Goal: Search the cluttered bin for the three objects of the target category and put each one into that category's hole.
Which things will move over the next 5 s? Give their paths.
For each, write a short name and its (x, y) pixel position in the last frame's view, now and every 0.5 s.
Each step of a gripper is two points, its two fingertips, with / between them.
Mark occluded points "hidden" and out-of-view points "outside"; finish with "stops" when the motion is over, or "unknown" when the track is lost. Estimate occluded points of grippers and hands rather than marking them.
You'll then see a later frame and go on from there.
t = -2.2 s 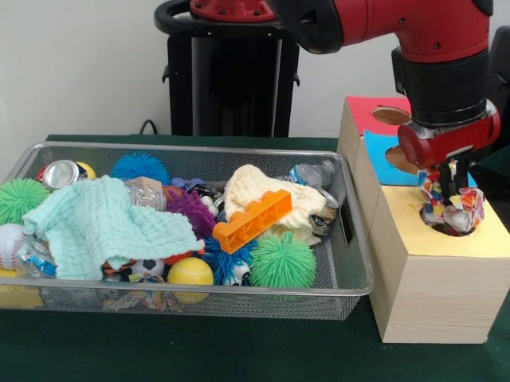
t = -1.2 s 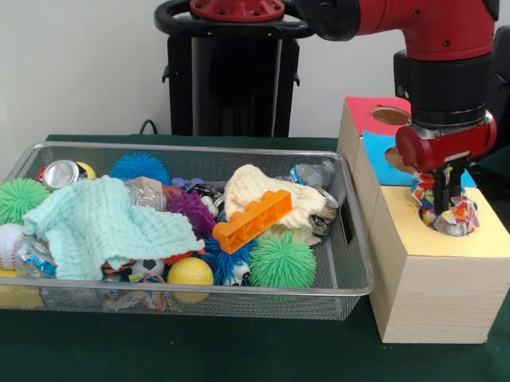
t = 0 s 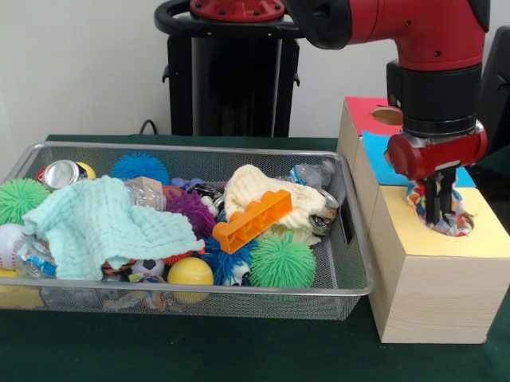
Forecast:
colorful polka-dot cloth: (439, 208) (438, 217) (443, 224) (444, 224) (442, 224) stops
gripper: (435, 220)/(435, 220) (431, 238)/(431, 238) (434, 250)/(434, 250) (435, 254)/(435, 254) (446, 255)/(429, 260) (447, 255)/(430, 261) (447, 255)/(429, 260) (446, 254)/(429, 259) (446, 253)/(429, 259) (437, 255)/(437, 255) (436, 254)/(436, 254)

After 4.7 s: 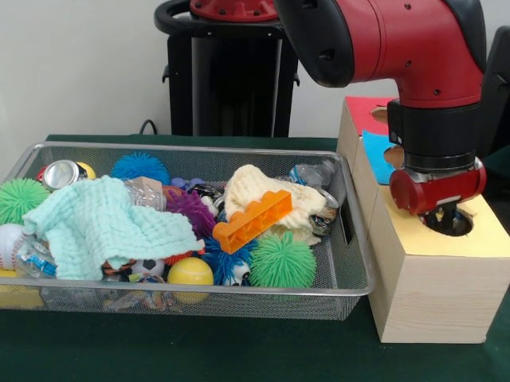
colorful polka-dot cloth: (442, 223) (440, 220) (437, 214) (436, 211) (436, 210) (435, 207) (438, 208) (440, 210) (440, 209) (443, 206) (447, 204)
gripper: (436, 255)/(436, 255) (431, 250)/(431, 250) (426, 239)/(426, 239) (441, 234)/(426, 240) (443, 234)/(425, 240) (442, 229)/(425, 235) (446, 228)/(429, 234) (441, 230)/(441, 230) (441, 230)/(441, 230) (444, 224)/(443, 224) (460, 219)/(435, 227)

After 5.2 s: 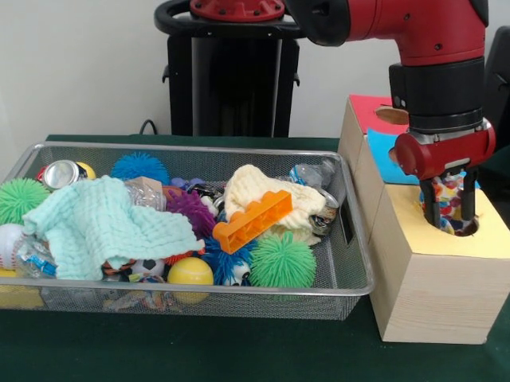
colorful polka-dot cloth: (448, 203) (447, 203) (444, 204) (441, 203) (442, 199) stops
gripper: (460, 219)/(435, 227) (459, 219)/(435, 227) (447, 222)/(447, 222) (448, 220)/(448, 220) (449, 210)/(449, 210) (465, 204)/(436, 212) (463, 202)/(434, 210) (456, 191)/(428, 199) (445, 185)/(417, 193) (431, 177)/(404, 185) (430, 178)/(403, 185)

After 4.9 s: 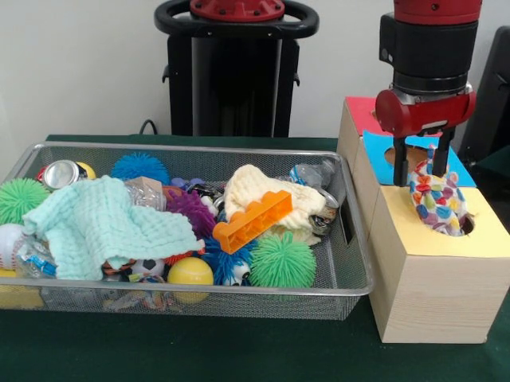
colorful polka-dot cloth: (439, 197) (445, 199) (449, 203) (450, 204) (450, 203) (449, 206) (448, 211) (447, 221) (450, 228) stops
gripper: (429, 176)/(402, 184) (445, 195)/(418, 204) (455, 211)/(428, 219) (456, 211)/(429, 220) (457, 211)/(430, 219) (443, 215)/(443, 215) (436, 217)/(436, 217) (443, 239)/(443, 239) (456, 268)/(456, 268) (457, 270)/(456, 271) (457, 270)/(440, 275)

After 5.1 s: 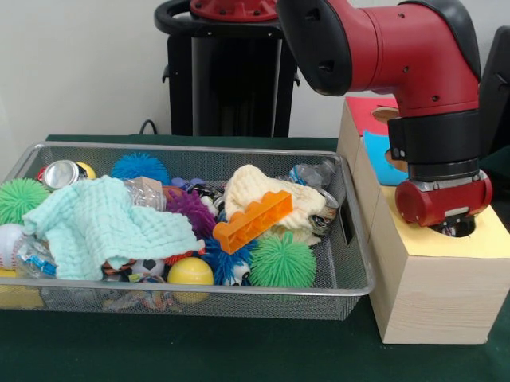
colorful polka-dot cloth: (449, 231) (444, 227) (440, 217) (440, 213) (441, 213) (439, 213) (438, 211) (438, 210) (438, 208) (438, 203) (440, 203)
gripper: (457, 270)/(440, 275) (455, 266)/(437, 271) (449, 239)/(428, 245) (450, 232)/(427, 238) (451, 231)/(429, 238) (436, 234)/(436, 234) (439, 232)/(429, 235) (448, 231)/(427, 237) (450, 225)/(428, 231) (449, 216)/(427, 223) (451, 216)/(429, 223)

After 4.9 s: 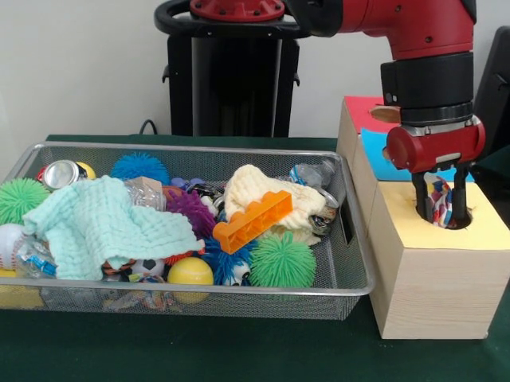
colorful polka-dot cloth: (439, 203) (446, 203) (448, 206) (445, 209) (441, 209) (439, 208) (435, 210) (434, 210) (432, 213) (429, 217) hidden
gripper: (450, 216)/(427, 223) (454, 216)/(432, 222) (460, 219)/(439, 224) (451, 226)/(431, 230) (450, 226)/(429, 231) (447, 226)/(426, 230) (438, 227)/(431, 228) (429, 222)/(429, 222) (428, 225)/(428, 225) (426, 251)/(426, 251) (438, 272)/(438, 272)

